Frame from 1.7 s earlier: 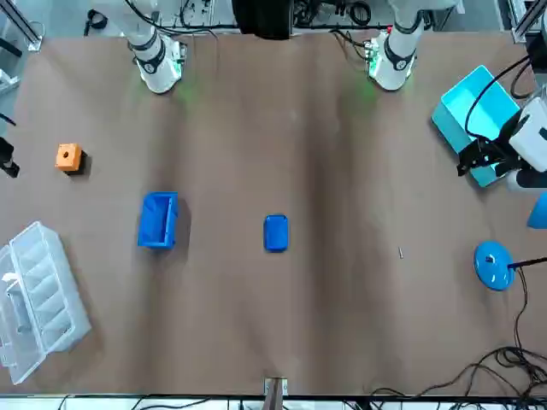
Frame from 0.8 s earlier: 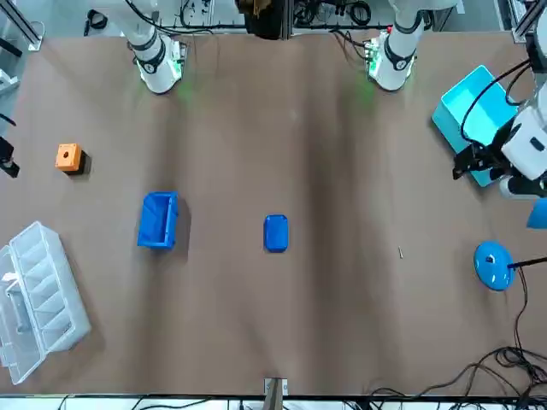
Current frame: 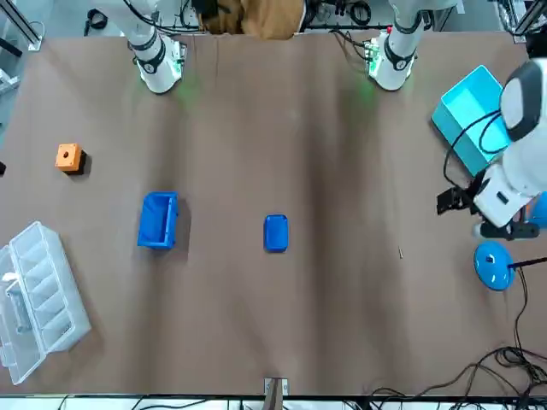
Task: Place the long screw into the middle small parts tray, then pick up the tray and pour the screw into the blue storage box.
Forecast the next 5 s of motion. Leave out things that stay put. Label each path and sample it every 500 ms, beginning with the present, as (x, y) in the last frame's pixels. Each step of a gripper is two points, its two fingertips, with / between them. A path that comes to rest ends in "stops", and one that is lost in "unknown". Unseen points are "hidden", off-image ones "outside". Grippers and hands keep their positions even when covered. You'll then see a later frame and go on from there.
long screw: (400, 253) (400, 253) (400, 253) hidden hidden hidden (400, 253) (399, 254) (397, 255) (400, 257) (382, 246)
left gripper: (2, 176)/(5, 167) (12, 181)/(15, 172) (22, 186)/(25, 178) stops
right gripper: (438, 202)/(439, 214) (422, 222)/(424, 233) (407, 241)/(409, 252) (398, 253)/(402, 262) (393, 256)/(398, 263) (390, 256)/(396, 263) (389, 256)/(395, 262) (389, 256)/(394, 261) (391, 255)/(395, 261) (395, 257)/(398, 262) (377, 244)/(380, 249)

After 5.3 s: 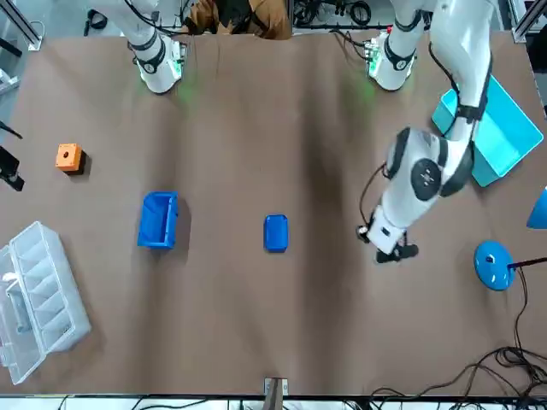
long screw: (362, 233) hidden hidden hidden hidden hidden hidden (276, 233) stops
left gripper: (20, 190)/(23, 182) (41, 184)/(44, 175) (55, 174)/(58, 165) (94, 176)/(96, 164) (133, 178)/(133, 163) (166, 187)/(165, 171) (193, 206)/(192, 191) (227, 225)/(227, 210) (259, 234)/(259, 220) (266, 231)/(266, 218) (267, 231)/(267, 219)
right gripper: (357, 231)/(360, 236) (314, 204)/(316, 209) (285, 208)/(288, 213) (281, 216)/(283, 221) (276, 224)/(279, 229) (271, 223)/(274, 230) (290, 214)/(295, 225) (348, 214)/(353, 226) (408, 201)/(411, 214) (453, 166)/(455, 176) (457, 152)/(458, 162)

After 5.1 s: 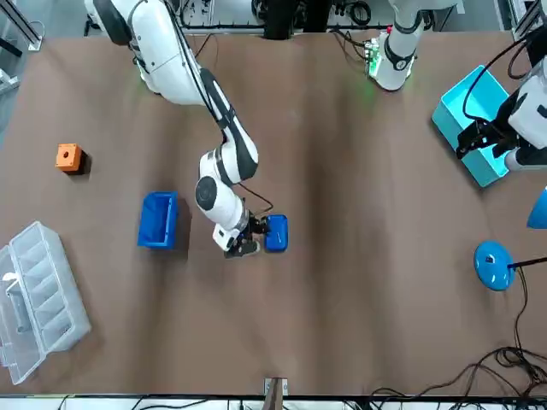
long screw: (276, 233) (276, 233) (276, 233) (276, 233) (276, 233) (276, 233) (277, 233) (280, 234) (279, 237) (273, 249) (254, 250)
small blue parts tray: (276, 232) (276, 232) (276, 232) (276, 232) (276, 232) (276, 232) (277, 233) (279, 233) (278, 236) (272, 249) (254, 250)
left gripper: (268, 231)/(268, 220) (269, 231)/(269, 219) (271, 230)/(271, 219) (272, 230)/(273, 219) (273, 229)/(273, 220) (273, 228)/(274, 220) (273, 227)/(275, 221) (273, 227)/(275, 222) (271, 229)/(273, 225) (262, 241)/(264, 237) (244, 243)/(244, 238)
right gripper: (457, 149)/(459, 159) (458, 151)/(460, 160) (459, 153)/(461, 161) (459, 154)/(462, 162) (459, 154)/(462, 162) (459, 154)/(462, 162) (459, 154)/(462, 162) (461, 155)/(463, 163) (462, 156)/(464, 164) (462, 157)/(465, 166) (472, 162)/(474, 171)

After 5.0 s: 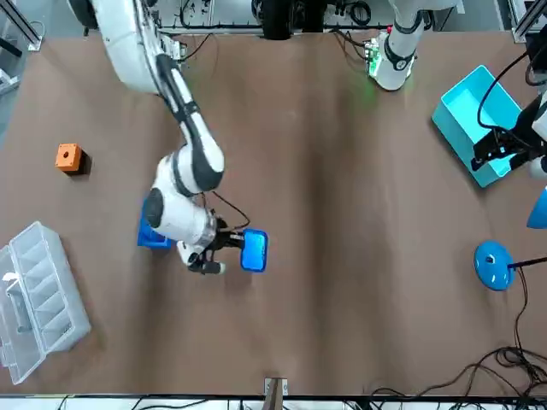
long screw: (254, 250) (211, 243) (168, 236) (147, 224) (143, 218) (145, 218) (149, 219) (150, 220) hidden hidden hidden
small blue parts tray: (254, 250) (211, 243) (168, 236) (147, 223) (142, 216) (142, 216) (141, 217) (141, 218) (142, 218) stops
left gripper: (244, 243)/(244, 238) (200, 238)/(200, 234) (156, 234)/(156, 230) (136, 224)/(135, 220) (133, 219)/(131, 215) (134, 218)/(132, 214) (134, 218)/(132, 214) (133, 219)/(131, 215) (130, 222)/(129, 217) (129, 223)/(128, 219) (136, 222)/(135, 218)

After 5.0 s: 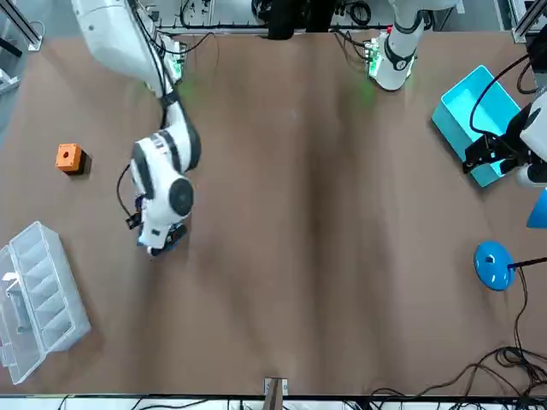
small blue parts tray: (146, 217) (144, 215) (145, 215) (146, 216) (153, 215) (182, 212) (226, 214) (275, 225) (287, 223) (299, 222) (305, 222)
left gripper: (136, 222)/(135, 218) (133, 222)/(132, 218) (136, 221)/(135, 216) (137, 220)/(136, 215) (143, 217)/(143, 213) (172, 210)/(171, 205) (217, 209)/(216, 205) (265, 220)/(265, 216) (277, 219)/(277, 214) (290, 217)/(290, 212) (294, 219)/(294, 213)

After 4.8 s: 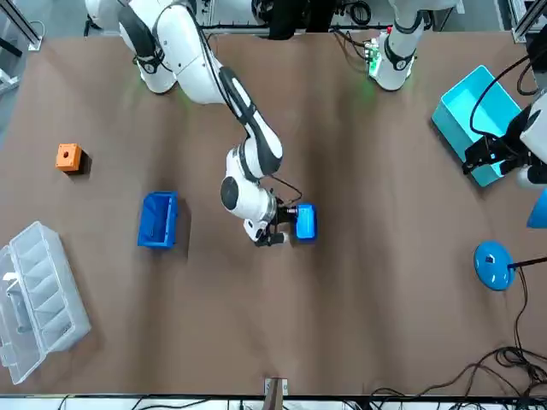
left gripper: (297, 216)/(297, 211) (289, 223)/(289, 215) (281, 230)/(281, 220) (260, 232)/(260, 219) (190, 218)/(190, 201) (120, 204)/(119, 184) (83, 186)/(85, 172) (54, 170)/(57, 161) (51, 169)/(54, 161) (46, 169)/(50, 161) (46, 169)/(50, 161)

